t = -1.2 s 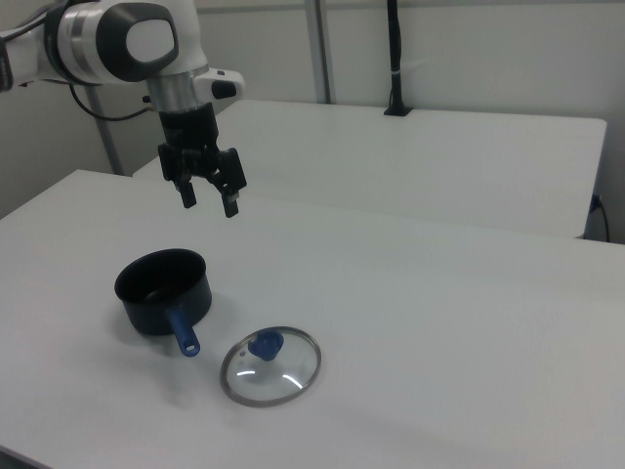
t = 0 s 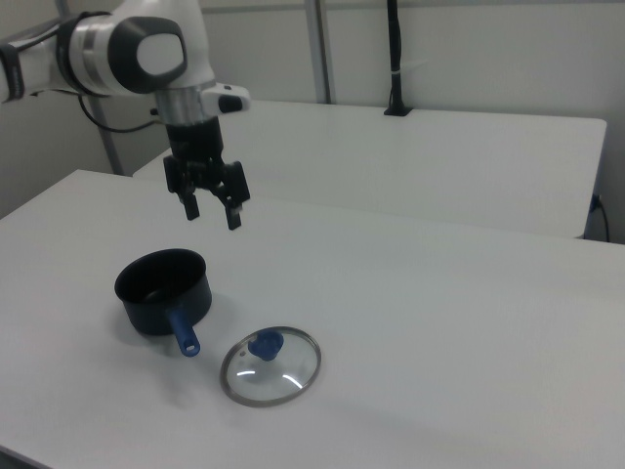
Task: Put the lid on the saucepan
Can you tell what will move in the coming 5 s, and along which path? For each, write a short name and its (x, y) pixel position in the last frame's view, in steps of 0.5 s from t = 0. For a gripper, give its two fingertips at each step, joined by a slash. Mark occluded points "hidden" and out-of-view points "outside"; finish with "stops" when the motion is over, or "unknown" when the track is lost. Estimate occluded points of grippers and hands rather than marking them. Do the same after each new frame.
glass lid with blue knob: (270, 365) (270, 365) (270, 365) (270, 365) (270, 365) (269, 360) (267, 352) (265, 343) (270, 307) (246, 270) (200, 255)
gripper: (235, 228)/(197, 219) (259, 265)/(219, 254) (284, 304)/(244, 291) (288, 336)/(247, 324) (292, 349)/(252, 338) (285, 354)/(259, 346) (285, 355)/(258, 347) (279, 339)/(252, 331) (291, 297)/(265, 290) (259, 254)/(233, 247) (202, 239)/(179, 234)

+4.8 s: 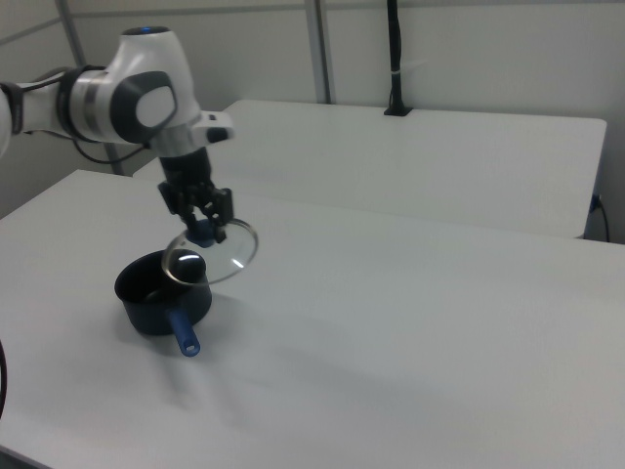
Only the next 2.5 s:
glass lid with blue knob: (210, 252) (187, 260) (171, 266) (161, 271) (160, 273) (166, 274)
gripper: (222, 241)/(198, 235) (191, 248)/(168, 243) (183, 252)/(160, 249) (171, 259)/(148, 256) (172, 263)/(148, 259) (183, 255)/(148, 249)

